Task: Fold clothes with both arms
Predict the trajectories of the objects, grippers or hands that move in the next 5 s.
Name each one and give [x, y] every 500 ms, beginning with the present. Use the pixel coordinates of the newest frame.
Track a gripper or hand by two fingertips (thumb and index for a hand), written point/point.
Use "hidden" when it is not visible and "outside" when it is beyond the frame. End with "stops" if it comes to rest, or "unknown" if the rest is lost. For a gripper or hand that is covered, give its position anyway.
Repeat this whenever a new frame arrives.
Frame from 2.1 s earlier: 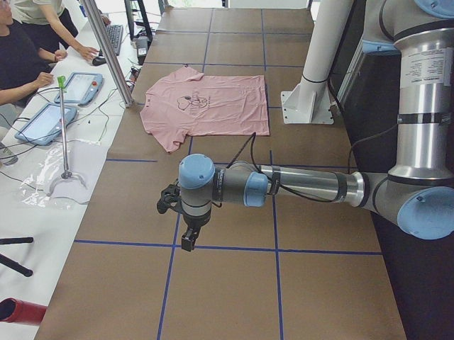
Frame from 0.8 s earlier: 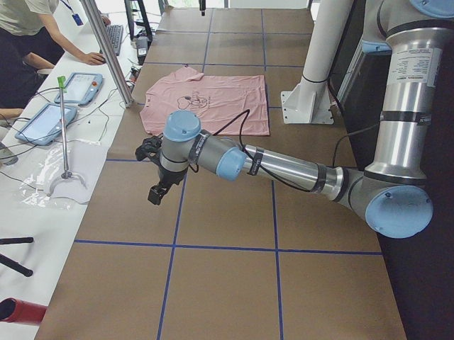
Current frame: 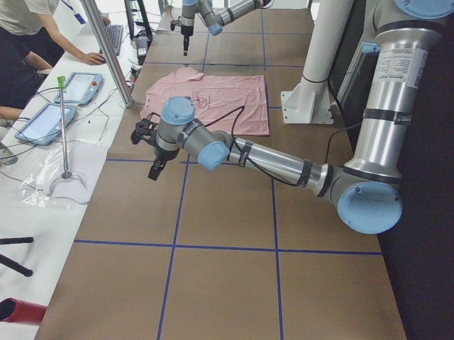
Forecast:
hand of person in beige shirt: [98, 54]/[103, 57] [98, 54]/[103, 57] [98, 54]/[103, 57] [98, 54]/[103, 57] [98, 54]/[103, 57] [98, 54]/[103, 57] [98, 54]/[103, 57] [98, 54]/[103, 57] [98, 54]/[103, 57] [98, 54]/[103, 57] [86, 42]/[90, 47]
robot's left gripper: [154, 177]/[166, 158] [155, 174]/[167, 155] [155, 174]/[167, 155] [155, 175]/[167, 156] [155, 175]/[167, 156] [156, 176]/[167, 157] [158, 176]/[170, 157] [158, 178]/[170, 158] [158, 177]/[169, 158] [158, 176]/[169, 156] [162, 160]/[169, 142]
robot's right gripper: [186, 57]/[187, 51] [187, 66]/[187, 59] [187, 68]/[187, 62] [188, 70]/[188, 65] [188, 69]/[188, 67] [186, 69]/[186, 68] [183, 68]/[183, 68] [183, 77]/[183, 77] [181, 84]/[181, 83] [182, 86]/[182, 80] [186, 81]/[187, 74]

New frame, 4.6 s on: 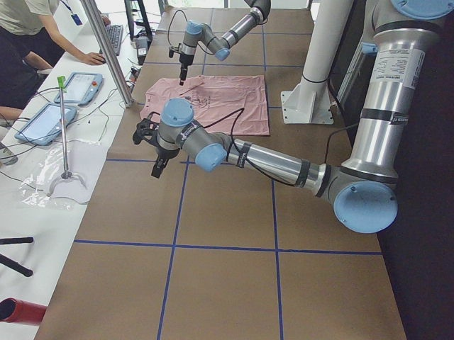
hand on the left: [21, 110]/[23, 115] [21, 110]/[23, 115] [21, 110]/[23, 115] [21, 110]/[23, 115] [21, 110]/[23, 115] [21, 110]/[23, 115] [24, 105]/[27, 109] [28, 96]/[32, 100] [34, 88]/[39, 92] [43, 84]/[51, 87] [47, 81]/[57, 85]
hand of person in beige shirt: [98, 54]/[103, 57] [83, 39]/[86, 44] [72, 29]/[75, 35] outside outside outside outside outside outside outside outside
robot's left gripper: [158, 174]/[168, 154] [164, 158]/[170, 140] [167, 149]/[170, 134] [166, 154]/[168, 141] [171, 155]/[173, 144] [168, 156]/[170, 146] [168, 151]/[168, 150] [163, 138]/[163, 138] [172, 113]/[172, 113] [182, 100]/[182, 100] [179, 101]/[177, 96]
robot's right gripper: [182, 86]/[182, 80] [187, 77]/[189, 70] [195, 58]/[196, 52] [195, 54]/[196, 47] stops

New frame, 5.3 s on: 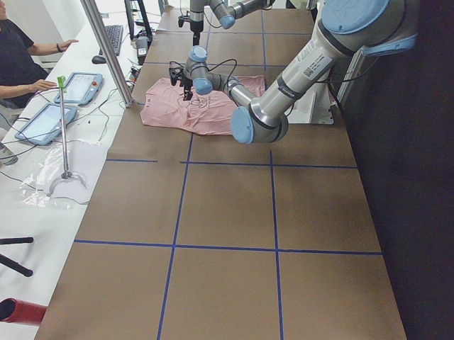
hand on the left: [47, 81]/[57, 85] [48, 80]/[57, 82] [48, 78]/[56, 81] [38, 89]/[44, 92] [30, 98]/[33, 102] stops
robot's left gripper: [185, 100]/[182, 89] [207, 103]/[205, 88] [218, 115]/[218, 100] [220, 117]/[219, 102] [220, 116]/[220, 102] [220, 116]/[220, 101] [220, 116]/[220, 101] [220, 116]/[220, 101] [220, 116]/[220, 102] [234, 124]/[231, 110] [265, 130]/[257, 119]
robot's right gripper: [197, 55]/[198, 48] [204, 54]/[206, 48] [229, 65]/[231, 59] [250, 73]/[252, 66] [257, 79]/[258, 71] [259, 80]/[260, 72] [260, 81]/[261, 74] [260, 80]/[261, 77] [261, 79]/[261, 79] [259, 77]/[259, 77] [256, 76]/[256, 75]

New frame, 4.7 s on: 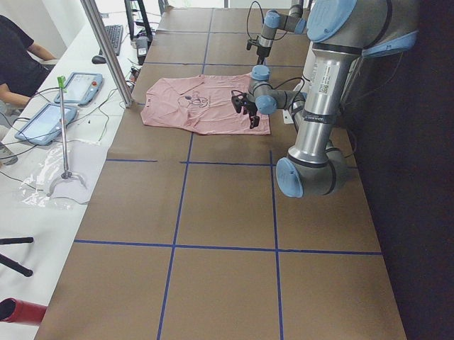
pink T-shirt: [207, 105] [207, 105] [207, 105] [207, 105] [207, 105] [207, 105] [212, 104] [217, 103] [223, 103] [221, 103] [214, 105]
robot's left gripper: [251, 128]/[245, 115] [268, 131]/[260, 120] [270, 135]/[262, 124] [271, 137]/[263, 126] [270, 137]/[263, 128] [267, 133]/[266, 133] [268, 124]/[268, 124] [279, 111]/[279, 111] [287, 102]/[287, 102] [254, 107]/[254, 107] [218, 115]/[218, 115]
robot's right gripper: [257, 76]/[257, 76] [256, 76]/[256, 75] [256, 76]/[256, 75] [256, 75]/[256, 75] [256, 75]/[256, 75] [256, 75]/[256, 75] [257, 72]/[258, 72] [269, 61]/[269, 61] [275, 57]/[275, 57] [242, 59]/[242, 59] [212, 61]/[212, 60]

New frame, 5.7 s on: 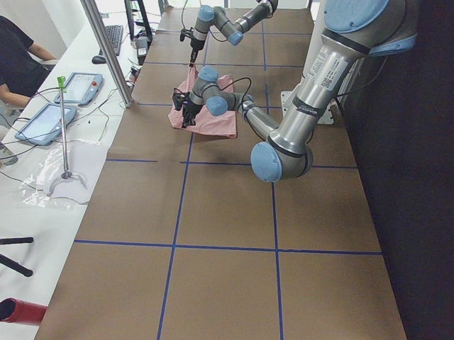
pink T-shirt: [204, 106] [203, 107] [203, 108] [203, 108] [204, 108] [204, 108] [204, 108] [204, 108] [206, 106] [208, 104] [219, 99]
robot's left gripper: [184, 127]/[184, 127] [181, 133]/[181, 132] [180, 126]/[180, 126] [181, 128]/[179, 120] [184, 118]/[181, 104] [189, 114]/[184, 100] [191, 114]/[187, 100] [192, 114]/[188, 100] [192, 114]/[187, 100] [192, 113]/[188, 99] [195, 112]/[191, 98]
robot's right gripper: [192, 67]/[192, 67] [186, 69]/[186, 69] [185, 71]/[186, 70] [188, 73]/[189, 69] [205, 68]/[208, 62] [219, 75]/[222, 68] [226, 82]/[228, 74] [227, 82]/[228, 76] [228, 80]/[228, 80] [235, 75]/[235, 75] [266, 66]/[266, 66]

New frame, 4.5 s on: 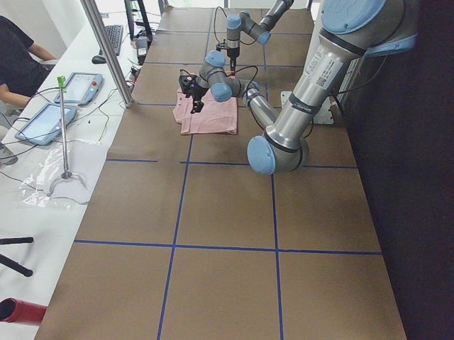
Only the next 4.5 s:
pink T-shirt: [207, 105] [218, 99] [228, 94] [237, 89] [237, 89] [237, 89] [237, 89] [237, 89] [236, 90] [233, 91]
robot's left gripper: [192, 113]/[188, 99] [195, 112]/[191, 98] [200, 107]/[196, 93] [226, 111]/[220, 98] [248, 120]/[239, 109] [248, 122]/[239, 112] [247, 122]/[239, 113] [244, 120]/[241, 117] [242, 116]/[242, 116] [228, 116]/[228, 116]
robot's right gripper: [234, 76]/[234, 76] [264, 67]/[264, 67] [284, 68]/[284, 66] [271, 63]/[271, 57] [253, 54]/[255, 49] [251, 52]/[253, 48] stops

